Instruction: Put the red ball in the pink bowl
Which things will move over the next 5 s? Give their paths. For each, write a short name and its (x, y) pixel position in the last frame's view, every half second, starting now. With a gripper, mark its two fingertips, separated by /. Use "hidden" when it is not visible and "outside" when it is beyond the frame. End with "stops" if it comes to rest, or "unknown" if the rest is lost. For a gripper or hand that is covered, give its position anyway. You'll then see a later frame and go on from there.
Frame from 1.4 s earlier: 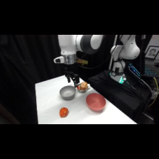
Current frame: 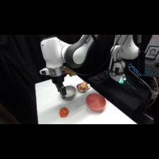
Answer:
red bumpy ball: (64, 112) (64, 112) (64, 112) (64, 112) (64, 112) (64, 112) (63, 112) (63, 110) (63, 104) (70, 98) (76, 93)
black two-finger gripper: (64, 98)/(61, 93) (63, 106)/(62, 100) (63, 111)/(62, 105) (64, 114)/(63, 108) (65, 115)/(63, 109) (65, 116)/(64, 111) (64, 115)/(63, 112) (63, 112)/(62, 109) (64, 106)/(62, 103) (71, 100)/(69, 98) (78, 95)/(75, 93)

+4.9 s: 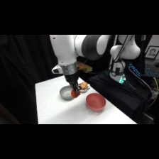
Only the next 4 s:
red bumpy ball: (76, 93) (81, 93) (86, 93) (91, 93) (91, 96) (92, 98) (92, 100) stops
black two-finger gripper: (77, 95)/(75, 93) (83, 95)/(80, 93) (88, 95)/(85, 93) (93, 95)/(90, 93) (93, 97)/(91, 95) (95, 99)/(90, 96) (97, 101)/(90, 95) (95, 96)/(87, 90) (93, 89)/(85, 85)

